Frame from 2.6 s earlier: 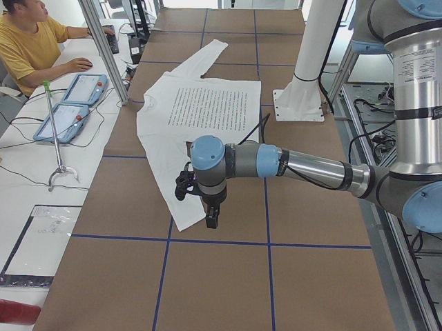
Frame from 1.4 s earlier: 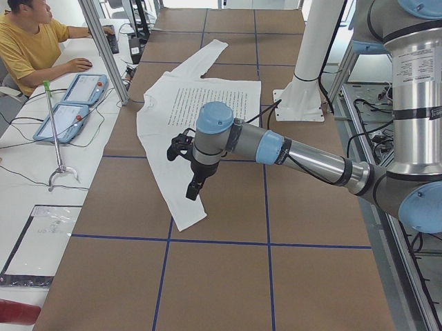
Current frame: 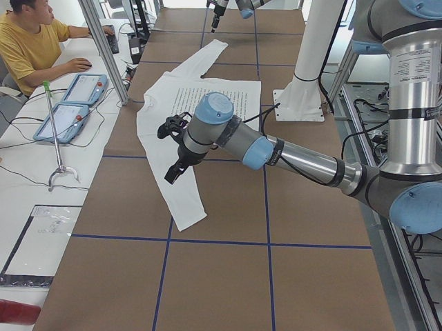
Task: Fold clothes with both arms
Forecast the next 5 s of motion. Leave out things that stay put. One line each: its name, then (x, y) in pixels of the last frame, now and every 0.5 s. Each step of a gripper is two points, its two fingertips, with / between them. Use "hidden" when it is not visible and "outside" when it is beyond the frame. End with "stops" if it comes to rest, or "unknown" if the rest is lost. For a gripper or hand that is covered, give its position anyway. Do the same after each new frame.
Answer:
robot's right gripper: (213, 33)/(213, 28) (214, 39)/(214, 34) (215, 42)/(215, 36) (214, 44)/(214, 39) (213, 44)/(213, 40) (213, 44)/(213, 40) (214, 44)/(214, 40) (214, 44)/(214, 41) (214, 43)/(214, 42) (212, 34)/(212, 34) (203, 22)/(203, 22)

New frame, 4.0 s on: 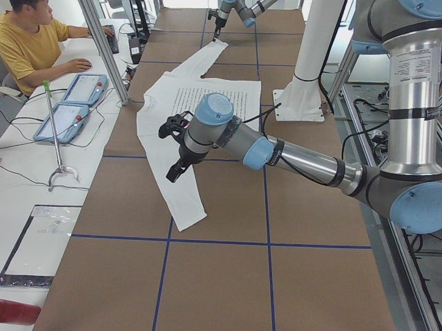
robot's left gripper: (173, 180)/(190, 163) (173, 180)/(190, 163) (173, 180)/(190, 163) (173, 180)/(190, 164) (173, 181)/(190, 164) (173, 182)/(190, 166) (173, 183)/(190, 166) (173, 185)/(190, 168) (172, 184)/(189, 167) (166, 179)/(185, 164) (172, 196)/(191, 183)
robot's right gripper: (214, 43)/(214, 42) (212, 35)/(212, 35) (204, 23)/(204, 22) (191, 21)/(191, 21) (179, 42)/(179, 42) (179, 77)/(180, 77) (186, 96)/(186, 96) (184, 99)/(188, 96) (181, 96)/(190, 89) (181, 76)/(189, 68) (196, 42)/(198, 35)

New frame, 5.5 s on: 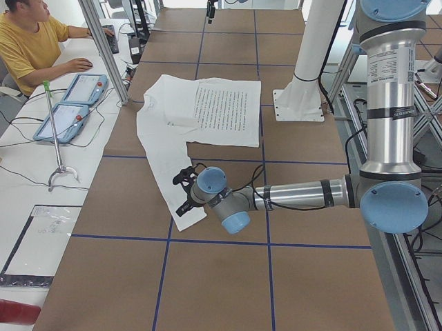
white long-sleeve printed shirt: (189, 125) (189, 125) (189, 125) (189, 125) (189, 125) (189, 125) (189, 124) (190, 122) (191, 119) (194, 115) (196, 112)
robot's left gripper: (182, 211)/(199, 198) (189, 217)/(204, 204) (193, 219)/(208, 206) (196, 218)/(208, 208) (198, 217)/(206, 211) (199, 217)/(206, 211) (199, 207)/(199, 206) (179, 182)/(179, 182) (157, 138)/(158, 138) (163, 93)/(164, 93) (188, 70)/(189, 70)

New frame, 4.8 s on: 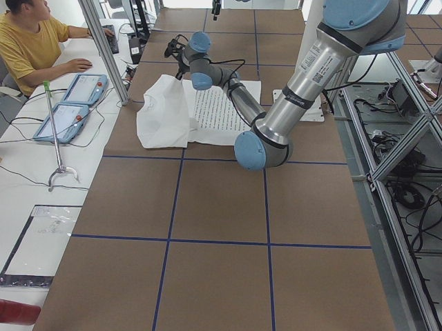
robot's left gripper: (180, 76)/(180, 75) (201, 68)/(201, 68) (214, 75)/(215, 73) (216, 78)/(223, 66) (199, 87)/(211, 77) (182, 104)/(198, 97) (180, 109)/(197, 102) stops
robot's right gripper: (215, 22)/(213, 15) (215, 21)/(213, 15) (215, 21)/(213, 15) (210, 23)/(209, 17) (206, 42)/(207, 36) (204, 66)/(207, 57) (195, 87)/(200, 76) (196, 96)/(202, 85) (197, 97)/(203, 86) (201, 95)/(207, 83) (208, 87)/(211, 74)

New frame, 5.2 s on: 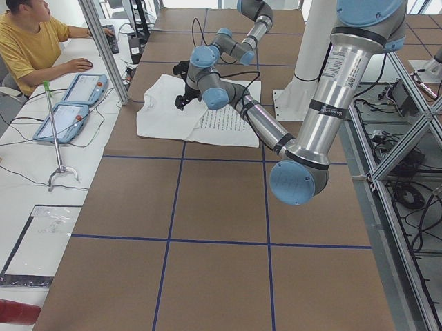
robot's left gripper: (182, 109)/(198, 101) (184, 108)/(199, 98) (201, 107)/(210, 94) (224, 117)/(228, 101) (241, 134)/(242, 119) (247, 146)/(248, 132) (254, 148)/(255, 133) (255, 147)/(256, 136) (255, 145)/(255, 139) (255, 138)/(255, 138) (255, 128)/(255, 128)
robot's right gripper: (207, 83)/(209, 70) (206, 74)/(208, 62) (225, 63)/(227, 56) (242, 66)/(246, 60) (250, 71)/(252, 66) (251, 73)/(254, 68) (251, 74)/(254, 68) (251, 74)/(254, 69) (251, 75)/(254, 69) (251, 76)/(253, 71) (253, 80)/(256, 75)

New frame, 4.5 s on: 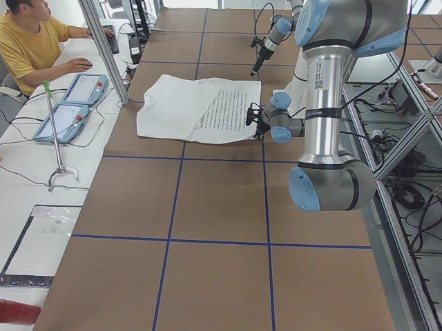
robot's left gripper: (255, 137)/(255, 137) (255, 128)/(255, 127) (255, 124)/(255, 124) (255, 124)/(255, 124) (255, 124)/(255, 124) (255, 123)/(255, 123) (255, 123)/(255, 122) (255, 122)/(255, 122) (255, 122)/(255, 122) (258, 117)/(258, 116) (267, 93)/(268, 92)
robot's right gripper: (251, 76)/(253, 71) (253, 80)/(256, 75) (257, 83)/(258, 78) (258, 84)/(259, 79) (258, 85)/(259, 80) (258, 85)/(259, 81) (258, 86)/(258, 81) (257, 85)/(258, 82) (257, 83)/(257, 83) (257, 75)/(257, 74) (261, 46)/(261, 46)

